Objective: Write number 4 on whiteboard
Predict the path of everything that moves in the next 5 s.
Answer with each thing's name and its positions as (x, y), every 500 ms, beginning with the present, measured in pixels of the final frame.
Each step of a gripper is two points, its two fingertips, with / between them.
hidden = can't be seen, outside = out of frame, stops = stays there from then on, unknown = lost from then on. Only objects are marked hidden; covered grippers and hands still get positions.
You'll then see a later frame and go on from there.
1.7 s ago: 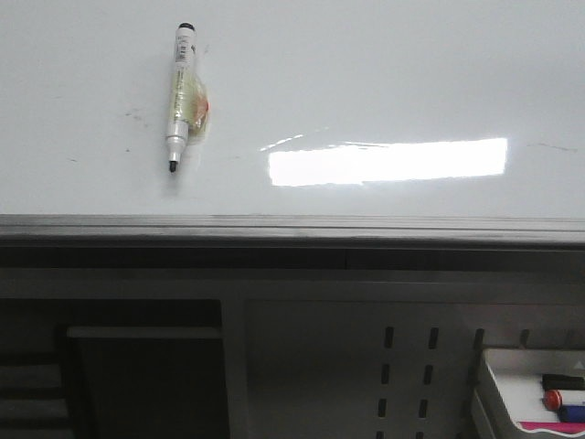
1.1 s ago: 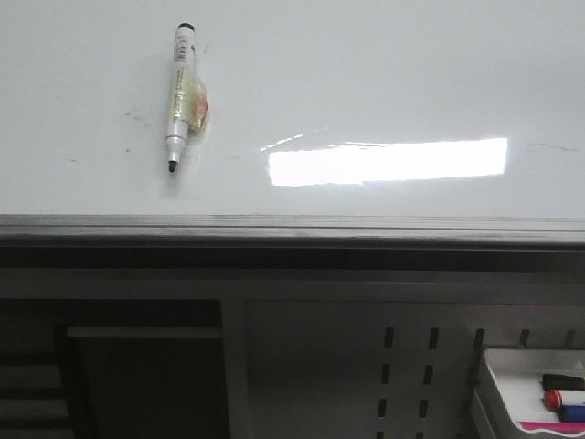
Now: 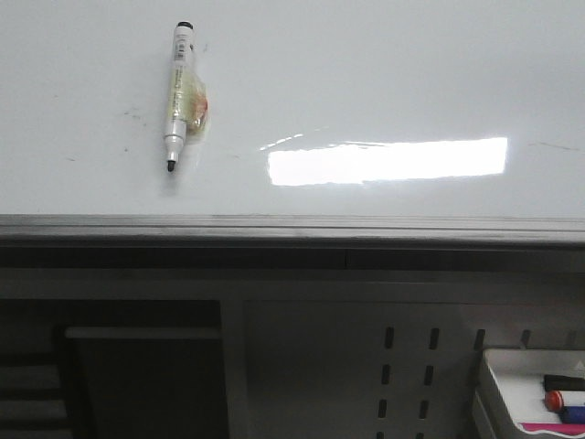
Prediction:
white marker with taped red magnet: (181, 97) (181, 97) (181, 97) (181, 97) (181, 97) (180, 96) (177, 94) (270, 23) (286, 26) (284, 32) (270, 52)
left gripper: outside outside outside outside (181, 112)/(123, 121) (181, 125)/(132, 130) (181, 146)/(146, 146) (239, 102)/(206, 69) (251, 119)/(229, 38) (250, 124)/(225, 42) (236, 139)/(207, 59)
right gripper: outside outside outside outside outside outside outside outside outside (310, 38)/(302, 5) (234, 70)/(233, 22)

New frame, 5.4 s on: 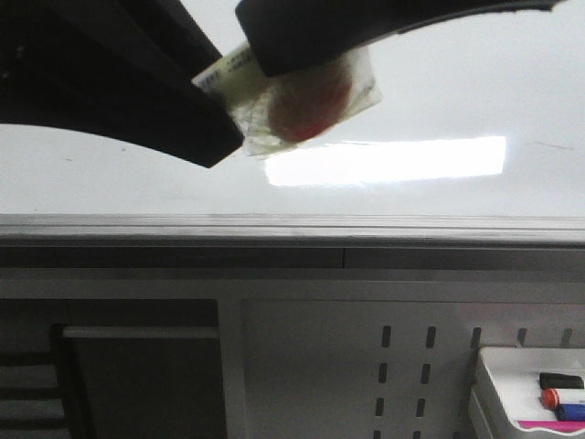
white marker with taped red magnet: (261, 62) (265, 70) (296, 80) (340, 69) (355, 55) (370, 41) (348, 73) (287, 126) (327, 125) (450, 117) (479, 97)
right gripper: (261, 64)/(249, 18) (259, 70)/(247, 26) (284, 82)/(277, 43) (329, 71)/(332, 45) (344, 55)/(358, 38) (359, 38)/(383, 31) (335, 71)/(362, 63) (274, 126)/(300, 115) (313, 123)/(338, 111) (435, 108)/(457, 97) (466, 90)/(485, 79)

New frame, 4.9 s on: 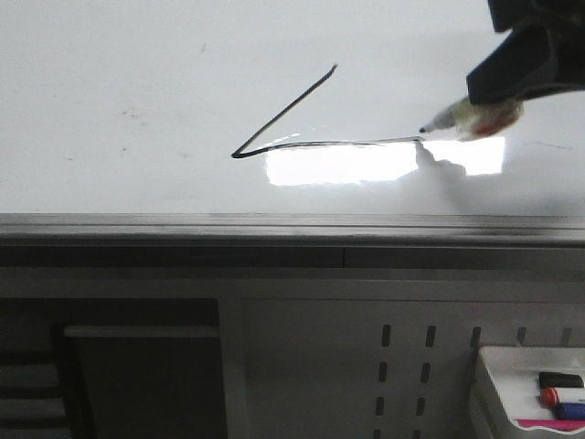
white marker with taped red magnet: (486, 101) (452, 81) (418, 62) (402, 78) (395, 171) (378, 136) (273, 27) (132, 0) (105, 0) stops
left gripper: outside outside outside outside outside outside outside outside (44, 10)/(20, 0) (58, 23)/(28, 0) (64, 26)/(32, 0)
right gripper: (473, 94)/(492, 82) (438, 73)/(459, 64) (404, 52)/(426, 46) (388, 68)/(411, 61) (376, 162)/(400, 151) (359, 126)/(381, 113) (294, 29)/(306, 5) outside outside outside outside

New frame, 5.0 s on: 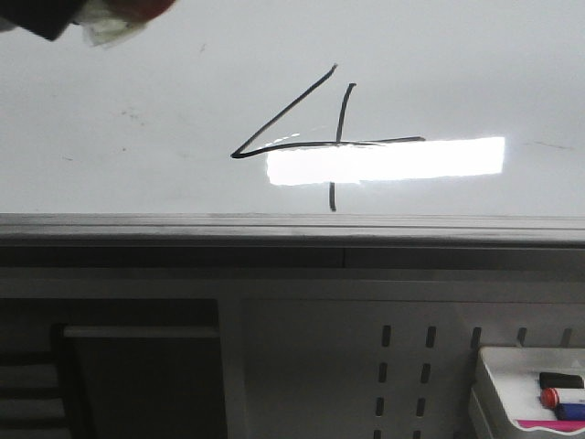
white marker with taped red magnet: (104, 0) (110, 11) (190, 135) (222, 134) (207, 55) (151, 64) (162, 65) (164, 66) (163, 71) (156, 74) (154, 75)
left gripper: (64, 26)/(32, 0) (64, 90)/(36, 15) (141, 212)/(126, 143) (186, 200)/(168, 144) (216, 101)/(182, 85) (164, 104)/(129, 102) (178, 103)/(145, 102) (182, 104)/(149, 104) (183, 105)/(149, 106) (191, 101)/(139, 107) (198, 96)/(131, 107)

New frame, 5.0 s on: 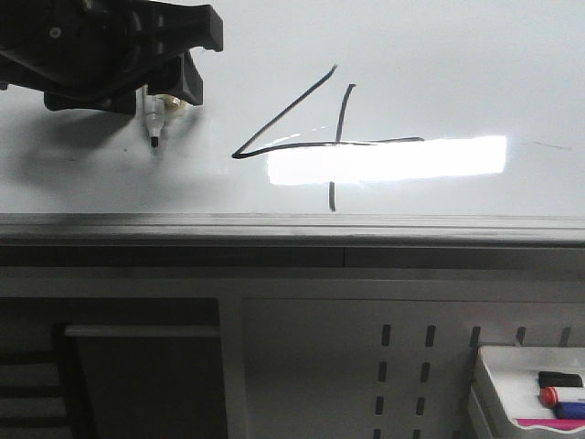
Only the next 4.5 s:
left gripper: (198, 96)/(131, 107) (102, 3)/(46, 0) outside outside outside outside outside outside outside outside

